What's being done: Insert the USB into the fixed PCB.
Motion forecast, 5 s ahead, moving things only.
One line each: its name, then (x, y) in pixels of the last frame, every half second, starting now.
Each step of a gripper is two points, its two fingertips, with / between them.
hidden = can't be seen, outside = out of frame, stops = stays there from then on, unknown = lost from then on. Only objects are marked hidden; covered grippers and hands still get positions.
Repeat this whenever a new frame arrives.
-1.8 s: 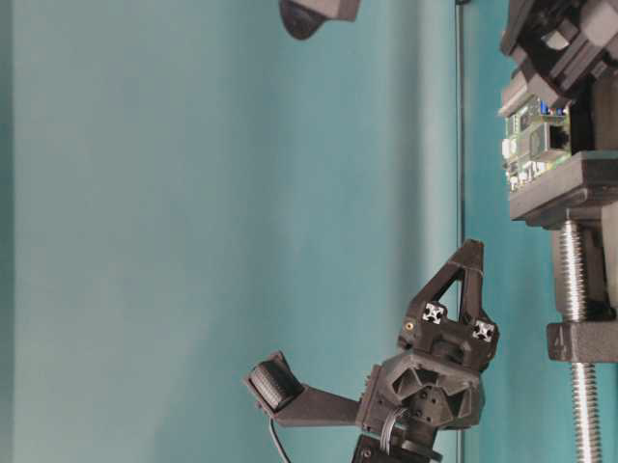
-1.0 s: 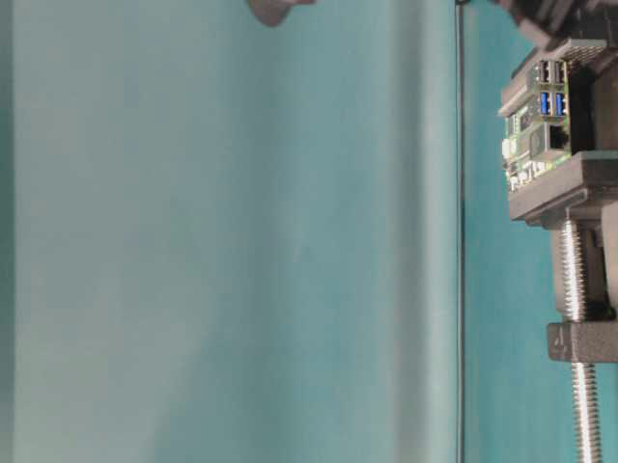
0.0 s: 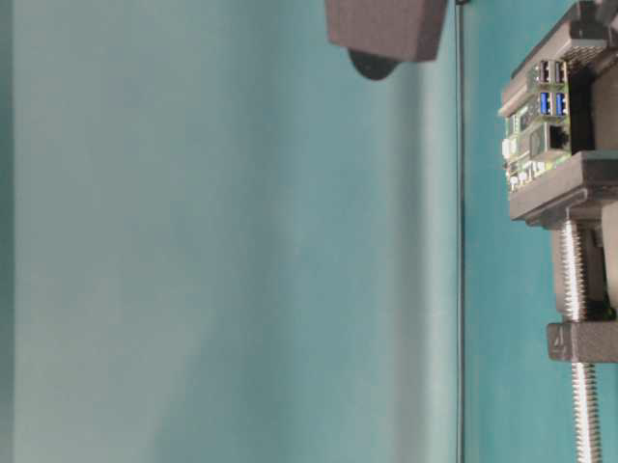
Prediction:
right gripper: outside outside outside outside outside outside (591, 39)/(610, 48) outside outside outside (571, 63)/(584, 67)

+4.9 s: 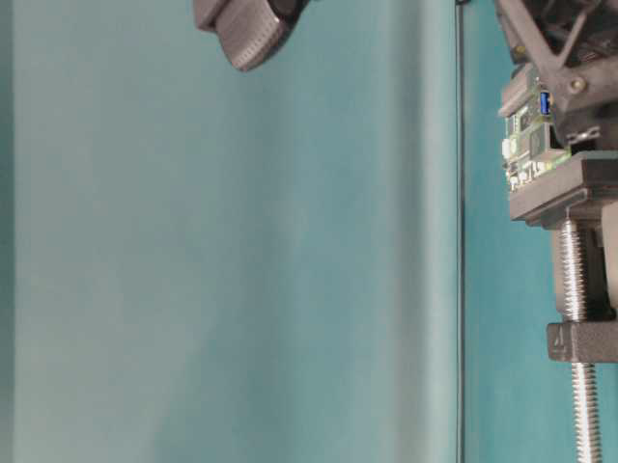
right gripper: (572, 64)/(585, 68) (567, 62)/(580, 66) (562, 61)/(575, 65) (557, 60)/(570, 64) (555, 61)/(569, 65) (554, 61)/(567, 65) (552, 61)/(565, 65) stops

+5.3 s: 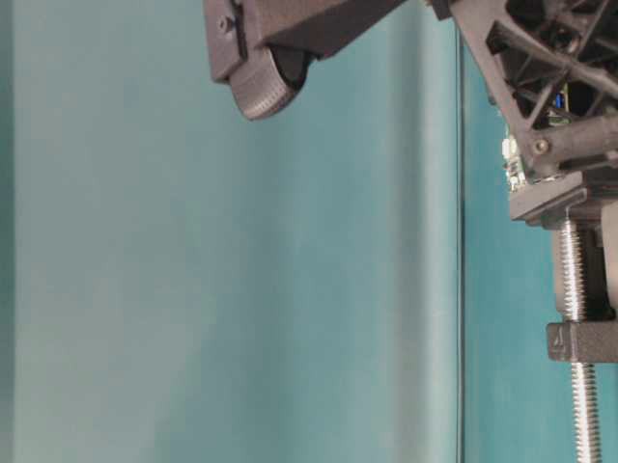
right gripper: (548, 58)/(562, 62) (548, 58)/(562, 62) (548, 59)/(562, 63) (524, 57)/(568, 61) (496, 44)/(547, 44) (472, 36)/(500, 32) (458, 32)/(473, 25) outside outside outside outside

